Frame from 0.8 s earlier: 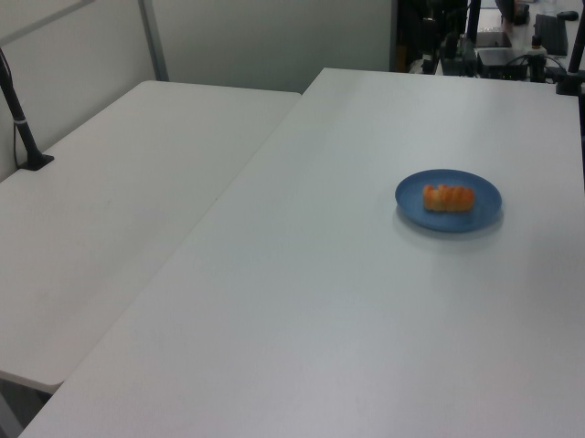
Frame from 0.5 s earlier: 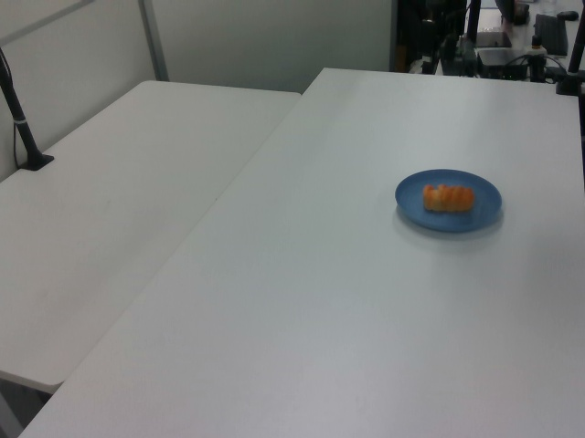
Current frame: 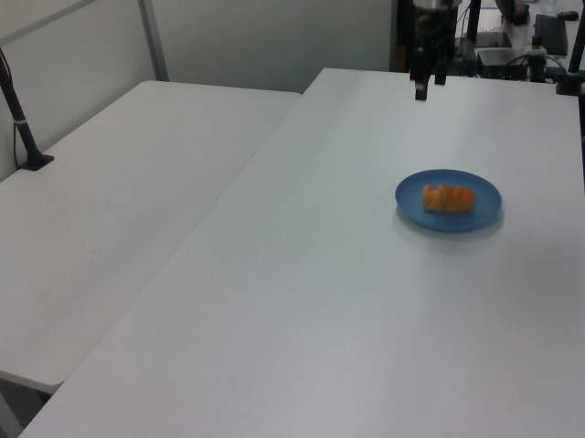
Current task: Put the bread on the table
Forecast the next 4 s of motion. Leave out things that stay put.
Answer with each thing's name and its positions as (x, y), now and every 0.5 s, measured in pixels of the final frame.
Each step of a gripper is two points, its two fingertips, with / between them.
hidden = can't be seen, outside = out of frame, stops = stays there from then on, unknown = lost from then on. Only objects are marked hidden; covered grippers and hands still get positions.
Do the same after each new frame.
orange bread roll: (448, 198) (448, 198) (448, 197) (441, 180) (421, 133) (401, 111) (390, 115) (383, 125) (383, 129)
gripper: (439, 86)/(422, 101) (439, 159)/(426, 179) (448, 195)/(441, 216) (441, 193)/(439, 200) (418, 130)/(416, 133) (401, 115)/(398, 118) (388, 119)/(386, 121) (386, 123)/(377, 132) (383, 116)/(368, 135)

